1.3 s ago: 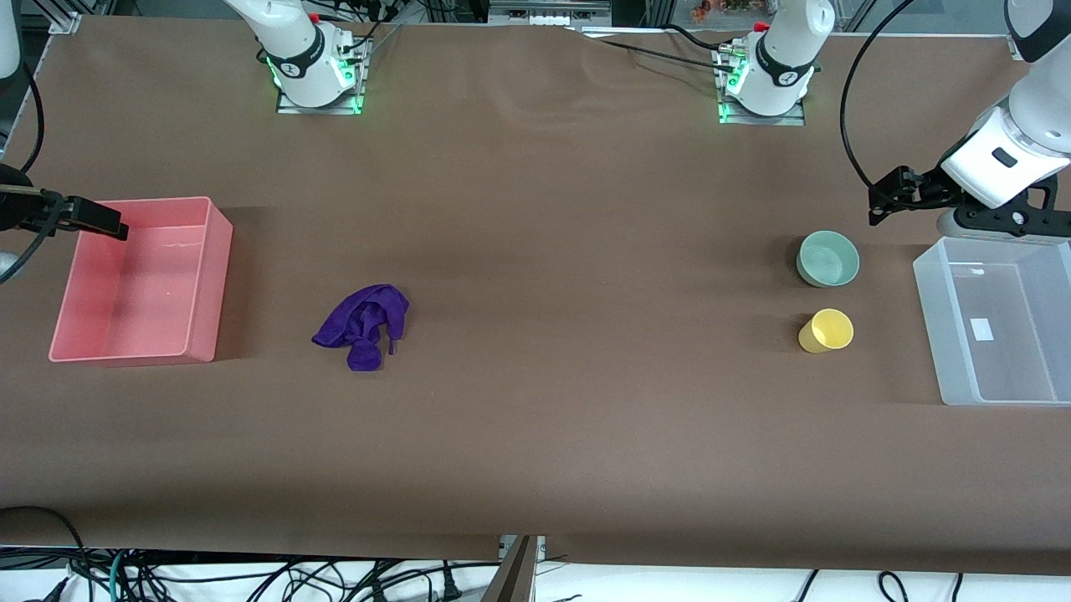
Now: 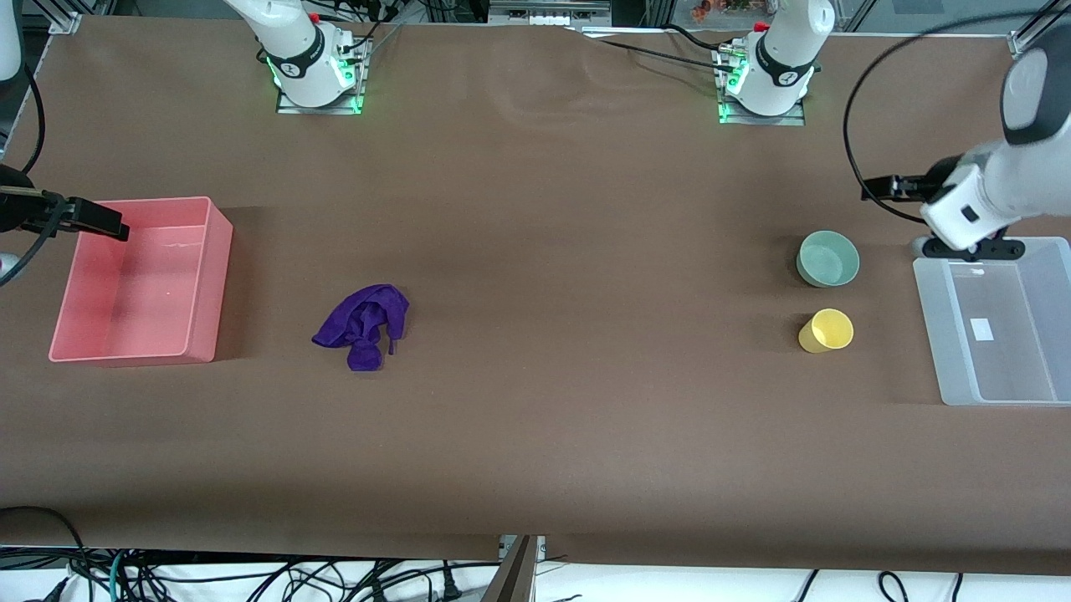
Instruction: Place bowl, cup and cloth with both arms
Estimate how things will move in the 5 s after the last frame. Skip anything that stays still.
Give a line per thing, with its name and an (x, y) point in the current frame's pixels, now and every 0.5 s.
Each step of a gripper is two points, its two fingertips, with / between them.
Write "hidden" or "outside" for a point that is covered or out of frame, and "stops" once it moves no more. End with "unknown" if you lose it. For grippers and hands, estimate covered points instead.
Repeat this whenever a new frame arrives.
green bowl: (827, 259) (827, 259) (828, 259) (847, 256) (867, 253) (957, 255) (1009, 283) (999, 302) (994, 306) (994, 306) hidden
purple cloth: (363, 324) (363, 324) (363, 324) (363, 324) (363, 324) (365, 326) (344, 334) (214, 293) (101, 253) (139, 243) (149, 254)
robot's left gripper: (866, 192)/(923, 194) (887, 236)/(934, 243) (860, 262)/(903, 270) (846, 267)/(863, 271) (866, 265)/(867, 265) (984, 268)/(985, 268) (1043, 300)/(1045, 301) (1020, 309)/(1030, 313) (1018, 317)/(1062, 342) (897, 336)/(938, 361) (838, 332)/(872, 353)
robot's right gripper: (58, 230)/(123, 234) (112, 265)/(171, 265) (240, 343)/(288, 344) (316, 351)/(362, 347) (323, 338)/(367, 335) (340, 341)/(369, 339) (328, 347)/(332, 347) (189, 305)/(194, 304) (66, 251)/(71, 250) (117, 244)/(121, 243) (80, 266)/(112, 256)

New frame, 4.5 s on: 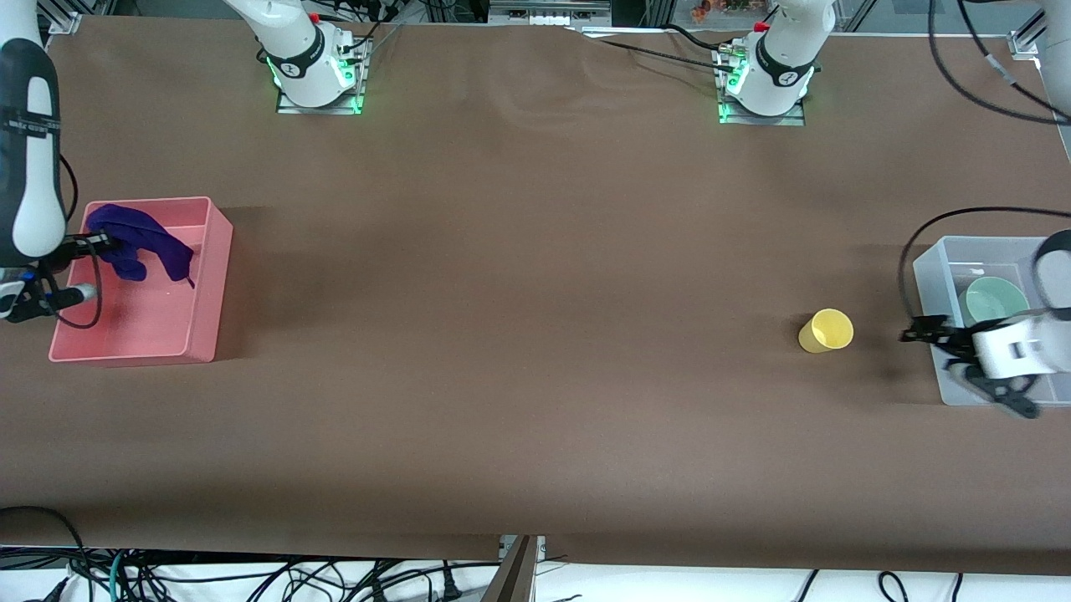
yellow cup: (825, 331) (829, 332) (832, 334) (873, 326) (979, 294) (1024, 275) (1001, 287) (1004, 309) stops
purple cloth: (139, 242) (148, 253) (158, 264) (164, 271) stops
robot's left gripper: (903, 336)/(944, 362) (839, 333)/(873, 354) (838, 338)/(848, 345) (875, 338)/(877, 339) (1019, 298)/(1021, 299) (1040, 280)/(1041, 281) (1025, 289)/(1039, 298) (1031, 290)/outside (964, 274)/(1022, 301) (912, 258)/(971, 280) (887, 237)/(953, 246)
robot's right gripper: (115, 244)/(119, 243) (83, 264)/(113, 255) (89, 267)/(149, 249) (65, 244)/(136, 230) (61, 225)/(132, 218) stops

